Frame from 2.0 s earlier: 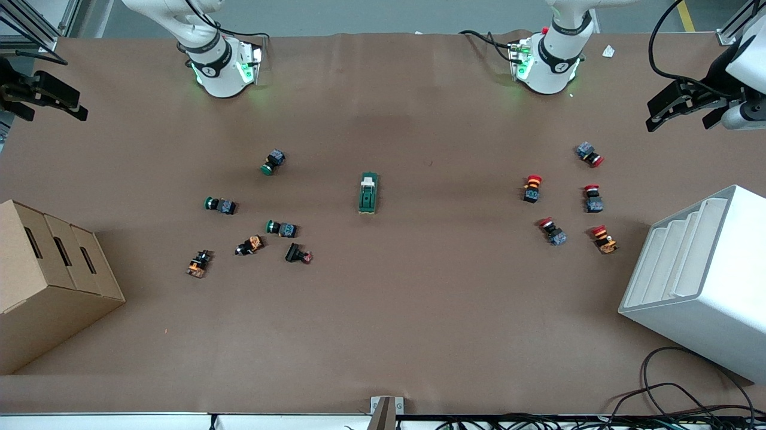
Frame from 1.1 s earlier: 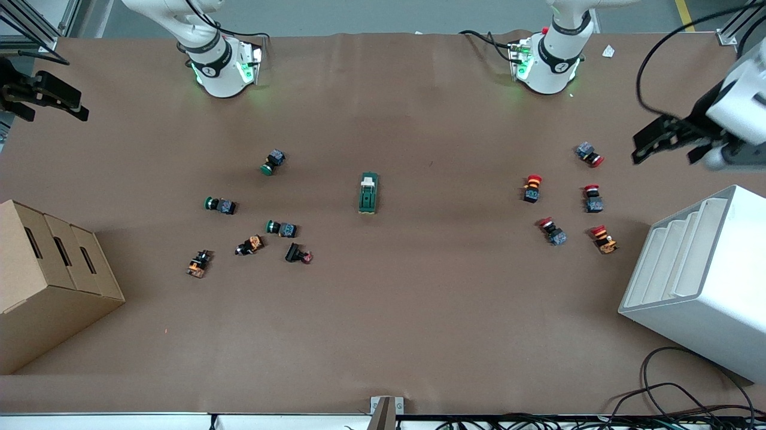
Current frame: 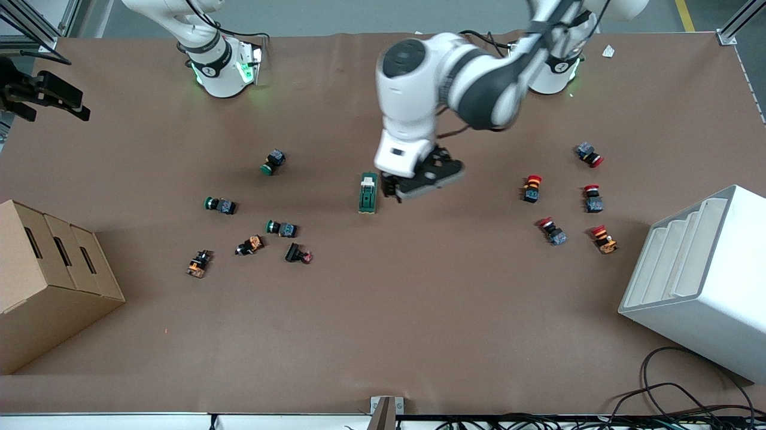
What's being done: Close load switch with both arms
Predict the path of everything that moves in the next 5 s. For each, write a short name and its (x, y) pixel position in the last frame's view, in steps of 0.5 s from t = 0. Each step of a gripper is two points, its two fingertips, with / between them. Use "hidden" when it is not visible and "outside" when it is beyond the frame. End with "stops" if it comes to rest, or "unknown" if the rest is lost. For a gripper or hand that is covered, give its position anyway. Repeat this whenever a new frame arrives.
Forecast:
robot's left gripper: (400, 200)/(436, 186) (361, 181)/(394, 170) (348, 175)/(378, 167) (352, 178)/(381, 175) (353, 179)/(382, 180) (355, 183)/(383, 186) stops
robot's right gripper: (37, 117)/(87, 116) (37, 117)/(87, 116) (30, 117)/(82, 117) (32, 126)/(83, 126) (49, 150)/(97, 150) (126, 169)/(165, 180) (210, 183)/(243, 199) (285, 197)/(313, 213) (339, 192)/(362, 207) (353, 183)/(375, 196) (359, 180)/(381, 192)

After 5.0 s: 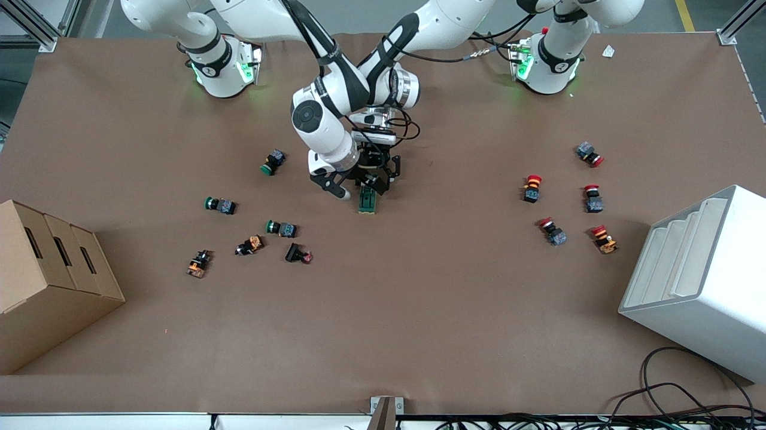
robot's right gripper: (359, 180)/(381, 192) (361, 182)/(382, 195) (362, 182)/(382, 196) (363, 181)/(384, 194) (364, 181)/(385, 196) (366, 181)/(387, 197) (366, 180)/(387, 198) (371, 198)/(391, 216) (369, 201)/(390, 219) (364, 207)/(385, 225) (336, 225)/(359, 242)

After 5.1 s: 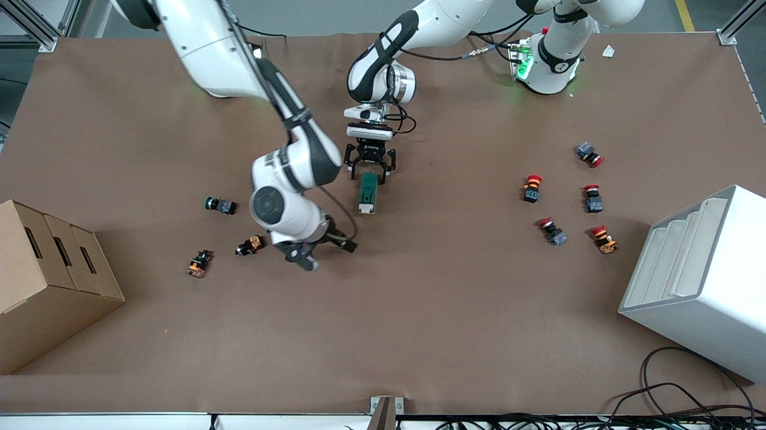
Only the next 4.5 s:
robot's left gripper: (354, 180)/(382, 184) (353, 176)/(382, 178) (351, 169)/(381, 166) (370, 182)/(404, 173) (428, 224)/(469, 211) (529, 235)/(577, 226) (592, 210)/(642, 202) (623, 180)/(674, 175) (645, 153)/(698, 152) (638, 138)/(690, 139)
robot's right gripper: (327, 228)/(351, 245) (219, 236)/(253, 245) (109, 229)/(150, 231) (70, 203)/(114, 205) (58, 185)/(104, 186) (59, 181)/(105, 182) (54, 179)/(100, 181) (48, 179)/(94, 181) (46, 180)/(93, 182) (32, 179)/(81, 181)

